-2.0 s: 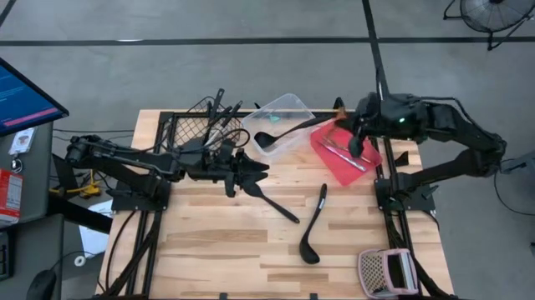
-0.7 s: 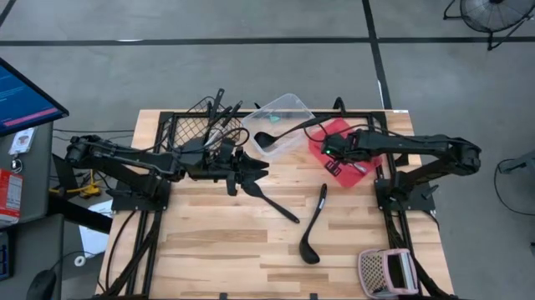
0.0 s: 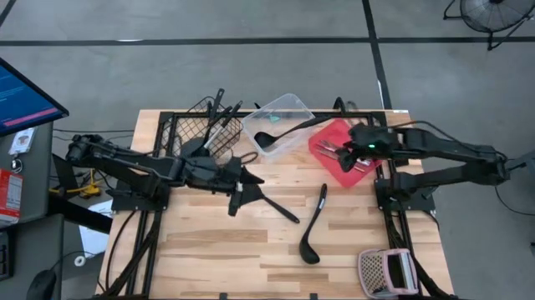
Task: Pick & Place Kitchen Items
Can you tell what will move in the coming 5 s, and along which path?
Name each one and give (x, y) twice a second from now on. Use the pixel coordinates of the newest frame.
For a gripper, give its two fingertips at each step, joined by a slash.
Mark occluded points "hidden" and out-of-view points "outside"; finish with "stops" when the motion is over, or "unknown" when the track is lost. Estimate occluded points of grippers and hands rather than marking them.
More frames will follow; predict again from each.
black slotted spoon: (268, 201) (268, 201) (268, 201) (268, 201) (268, 203) (266, 210) (262, 214) (256, 204) (229, 175) (189, 171) (192, 162)
robot's left gripper: (265, 182)/(265, 196) (272, 202)/(273, 217) (281, 199)/(281, 213) (288, 205)/(287, 219) (294, 209)/(292, 222) (292, 217)/(291, 220) (293, 217)/(293, 220) (300, 197)/(300, 200) (258, 145)/(256, 148) (166, 144)/(161, 150) (189, 120)/(190, 125)
robot's right gripper: (335, 152)/(343, 145) (338, 158)/(344, 152) (335, 164)/(341, 158) (336, 170)/(340, 163) (336, 175)/(340, 167) (336, 175)/(340, 168) (336, 174)/(340, 168) (336, 174)/(340, 168) (331, 172)/(334, 166) (328, 169)/(331, 164) (326, 171)/(329, 165)

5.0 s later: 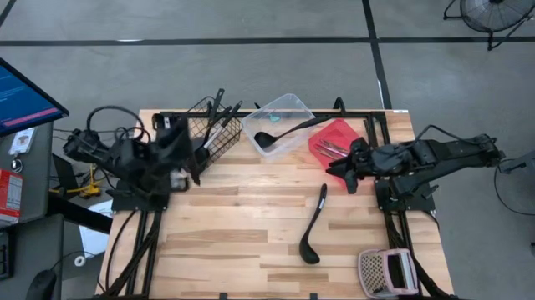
black slotted spoon: (190, 162) (217, 166) (234, 172) (213, 186) (188, 194) (193, 192) (224, 161) (251, 144) (264, 147) (264, 149) (263, 154)
robot's left gripper: (185, 124)/(185, 129) (223, 110)/(227, 113) (254, 146)/(256, 150) (237, 179)/(237, 186) (193, 200)/(188, 207) (178, 187)/(173, 193) (231, 127)/(230, 133) (281, 118)/(279, 122) (288, 121)/(286, 125) (288, 127)/(286, 131) (287, 132)/(284, 135)
robot's right gripper: (326, 170)/(329, 164) (320, 175)/(324, 169) (319, 176)/(323, 170) (319, 176)/(323, 170) (307, 175)/(310, 166) (302, 186)/(303, 176) (303, 184)/(305, 174) (295, 153)/(298, 143) (286, 144)/(287, 130) (267, 157)/(263, 141) (279, 162)/(272, 147)

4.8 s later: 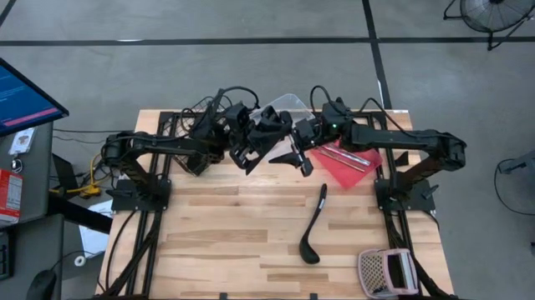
black slotted spoon: (262, 152) (264, 157) (266, 163) (267, 167) (267, 168) (267, 168) (269, 172) (281, 178) (290, 139) (281, 123) (275, 133)
robot's left gripper: (287, 130)/(284, 133) (287, 141)/(283, 144) (292, 144)/(289, 148) (297, 155)/(294, 157) (298, 156)/(296, 159) (300, 156)/(297, 158) (301, 157)/(298, 159) (303, 152)/(296, 160) (272, 111)/(270, 115) (232, 115)/(232, 115) (233, 120)/(233, 120)
robot's right gripper: (269, 160)/(263, 144) (306, 151)/(300, 133) (305, 145)/(301, 124) (302, 157)/(295, 137) (302, 163)/(295, 145) (300, 160)/(296, 149) (298, 157)/(297, 155) (302, 163)/(301, 161) (313, 131)/(313, 129) (286, 106)/(286, 105) (276, 119)/(277, 118)

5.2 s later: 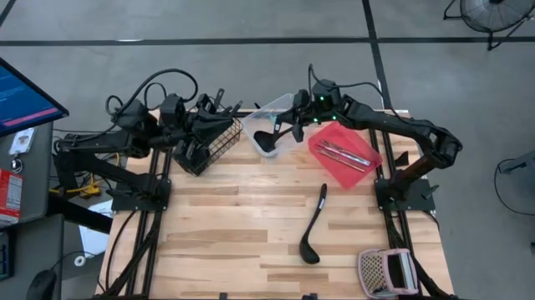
black ladle: (312, 227) (312, 227) (312, 227) (312, 227) (311, 227) (309, 227) (295, 222) (303, 179) (281, 153) (269, 143) (267, 142)
robot's left gripper: (233, 120)/(233, 120) (241, 128)/(241, 129) (283, 190)/(282, 203) (308, 233)/(302, 247) (314, 245)/(307, 258) (307, 253)/(301, 262) (306, 254)/(305, 254) (318, 210)/(318, 210) (275, 151)/(275, 151) (261, 146)/(261, 146) (261, 145)/(261, 145)
robot's right gripper: (277, 119)/(277, 118) (287, 115)/(291, 104) (326, 119)/(334, 107) (331, 137)/(337, 124) (330, 146)/(334, 132) (329, 149)/(333, 135) (330, 150)/(335, 136) (341, 153)/(345, 139) (318, 156)/(319, 138) (280, 174)/(279, 151) (261, 179)/(261, 156)

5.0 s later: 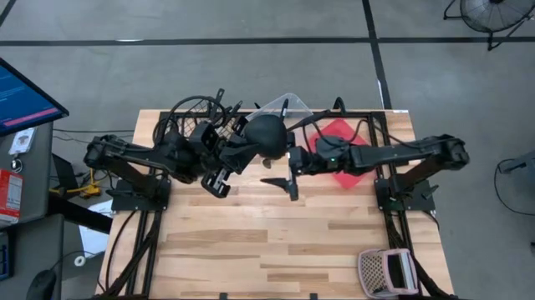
black ladle: (267, 142) (275, 137) (344, 129) (425, 133) (386, 134) (306, 117) (294, 130) (289, 130) stops
robot's left gripper: (261, 145)/(261, 145) (260, 141)/(260, 141) (283, 152)/(281, 162) (279, 168)/(272, 180) (278, 174)/(271, 184) (276, 177)/(270, 184) (266, 176)/(260, 182) (262, 173)/(255, 180) (262, 173)/(255, 180) (218, 134)/(217, 136) (199, 138)/(199, 138)
robot's right gripper: (261, 179)/(261, 156) (261, 164)/(262, 159) (283, 159)/(283, 153) (382, 230)/(374, 224) (333, 164)/(334, 159) (342, 133)/(345, 129) (344, 127)/(344, 122) (336, 121)/(336, 116) (335, 122)/(337, 105) (337, 112)/(347, 99) (363, 129)/(363, 129)

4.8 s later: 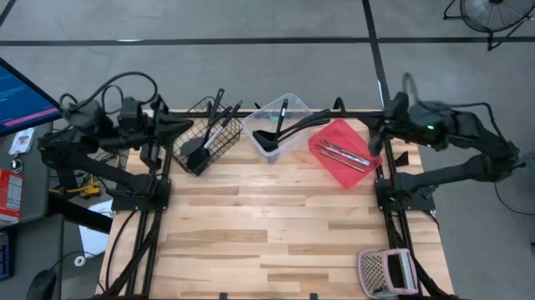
robot's left gripper: (197, 124)/(197, 124) (191, 148)/(191, 148) (184, 157)/(184, 157) (200, 170)/(200, 170) (209, 186)/(209, 186) stops
robot's right gripper: (356, 118)/(357, 117) (379, 138)/(379, 138) (353, 166)/(353, 166) (341, 175)/(341, 175) (336, 178)/(336, 178) stops

